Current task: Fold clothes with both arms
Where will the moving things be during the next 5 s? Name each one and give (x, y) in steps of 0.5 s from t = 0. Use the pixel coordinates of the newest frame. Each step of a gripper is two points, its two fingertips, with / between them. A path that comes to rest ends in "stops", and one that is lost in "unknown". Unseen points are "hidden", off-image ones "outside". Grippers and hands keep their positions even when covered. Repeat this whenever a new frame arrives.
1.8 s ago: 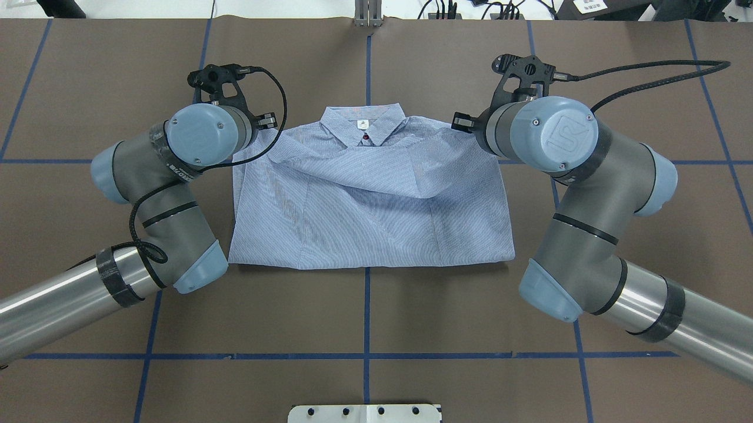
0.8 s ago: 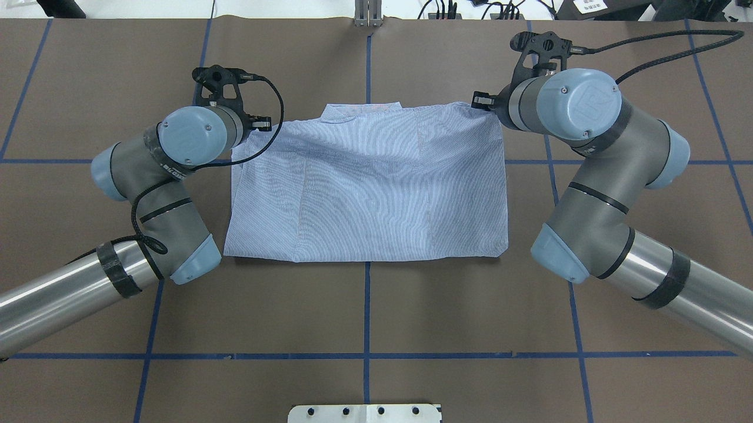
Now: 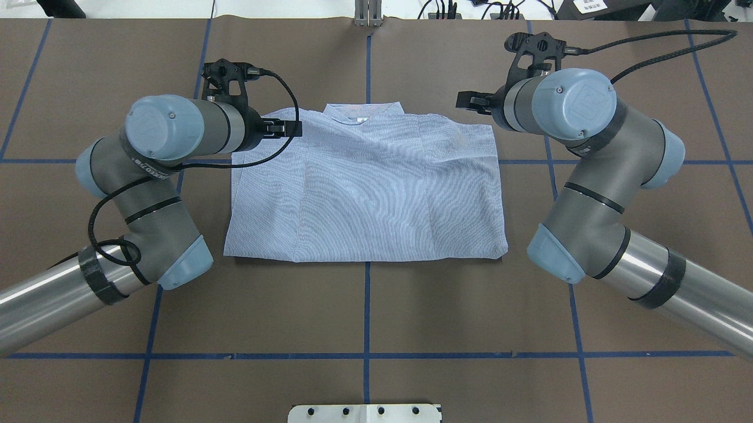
light blue striped shirt: (367, 188) (367, 188) (367, 188) (367, 188) (367, 188) (354, 185) (334, 181) (325, 173) (321, 164) stops
robot's left gripper: (256, 128)/(297, 129) (227, 190)/(268, 191) (226, 234)/(266, 234) (221, 240)/(257, 240) (245, 250)/(252, 249) (230, 242)/(231, 242) (190, 156)/(191, 156) (224, 83)/(224, 83) (221, 51)/(234, 53) (198, 48)/(237, 54) (208, 63)/(246, 67)
robot's right gripper: (468, 104)/(512, 112) (463, 109)/(507, 117) (461, 111)/(505, 119) (460, 113)/(504, 120) (460, 114)/(504, 121) (459, 116)/(503, 122) (458, 118)/(502, 125) (455, 121)/(498, 127) (435, 124)/(478, 133) (388, 157)/(426, 175) (391, 192)/(423, 211)

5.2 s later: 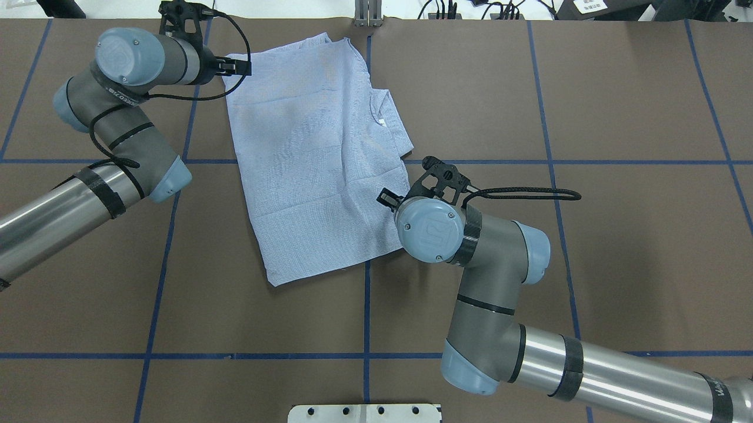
robot's right gripper: (393, 201)/(423, 220) (393, 214)/(421, 233) (388, 223)/(413, 240) (391, 226)/(411, 239) (394, 229)/(419, 243) (396, 232)/(420, 245) (396, 233)/(419, 245) (397, 231)/(419, 243) (393, 230)/(415, 242) (391, 230)/(402, 236) (394, 231)/(395, 232)

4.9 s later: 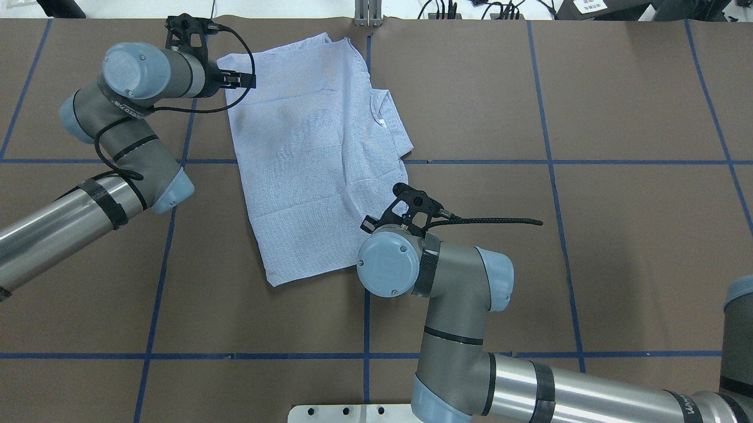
light blue striped shirt: (319, 160) (325, 169) (331, 178) (334, 182) (334, 182) (334, 182) (337, 185) (340, 188) (343, 219) (344, 222) (338, 206)
robot's left gripper: (215, 78)/(253, 81) (220, 78)/(258, 80) (224, 171)/(258, 162) (246, 280)/(277, 259) (299, 318)/(322, 295) (311, 322)/(334, 300) (314, 315)/(330, 300) (323, 301)/(323, 300) (306, 311)/(307, 311) (282, 276)/(283, 276) (273, 187)/(274, 187)
robot's right gripper: (394, 232)/(395, 233) (411, 232)/(412, 233) (419, 244)/(420, 245) (420, 238)/(422, 238) (421, 236)/(422, 237) (421, 235)/(422, 236) (422, 235)/(423, 236) (434, 240)/(435, 241) (437, 284)/(438, 285) (434, 281)/(435, 282) (408, 206)/(409, 207)

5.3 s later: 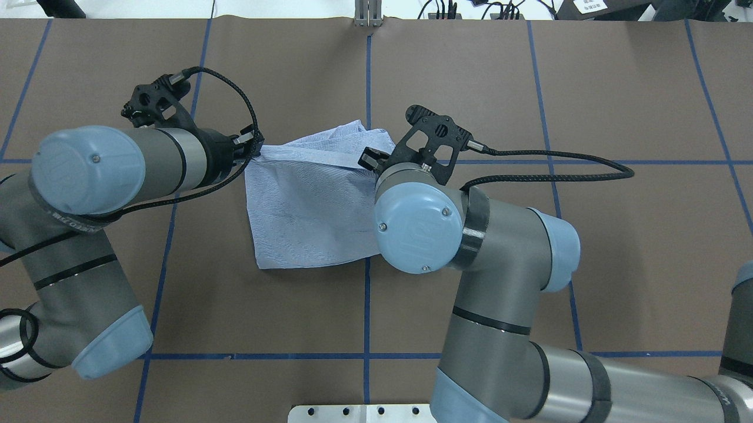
robot's left gripper: (256, 150)/(257, 150) (252, 137)/(252, 137) (255, 139)/(255, 139) (255, 138)/(256, 138) (226, 122)/(262, 117) (136, 103)/(180, 112) outside outside outside outside outside
robot's right gripper: (395, 163)/(396, 164) (361, 123)/(362, 123) (363, 120)/(364, 120) (363, 124)/(371, 127) (338, 104)/(378, 118) (419, 93)/(467, 98) (632, 96)/(685, 83) outside outside outside outside

